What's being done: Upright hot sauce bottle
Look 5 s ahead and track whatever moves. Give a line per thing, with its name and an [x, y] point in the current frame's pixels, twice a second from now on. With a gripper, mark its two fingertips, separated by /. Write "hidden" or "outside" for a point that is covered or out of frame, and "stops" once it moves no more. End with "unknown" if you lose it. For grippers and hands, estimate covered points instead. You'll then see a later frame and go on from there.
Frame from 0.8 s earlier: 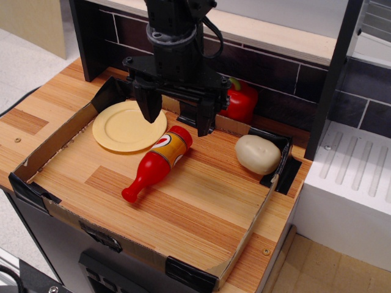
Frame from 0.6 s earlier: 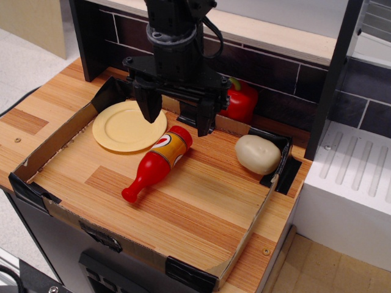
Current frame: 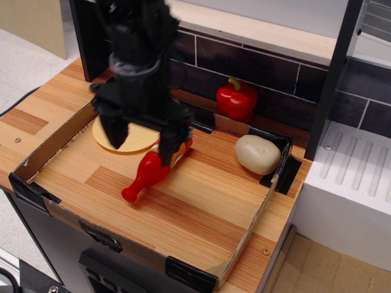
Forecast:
red hot sauce bottle: [159, 161] [159, 161] [159, 161] [159, 162] [154, 161] [146, 162] [145, 181] [148, 190] stops
black robot gripper: [117, 147]/[167, 164] [104, 169]/[150, 187] [112, 187]/[144, 201] [119, 206]/[139, 215] [112, 201]/[133, 209] [102, 191]/[126, 198] [105, 184]/[132, 190] [122, 178]/[150, 182] [130, 172]/[159, 176] [123, 174]/[164, 180] [104, 181]/[167, 192]

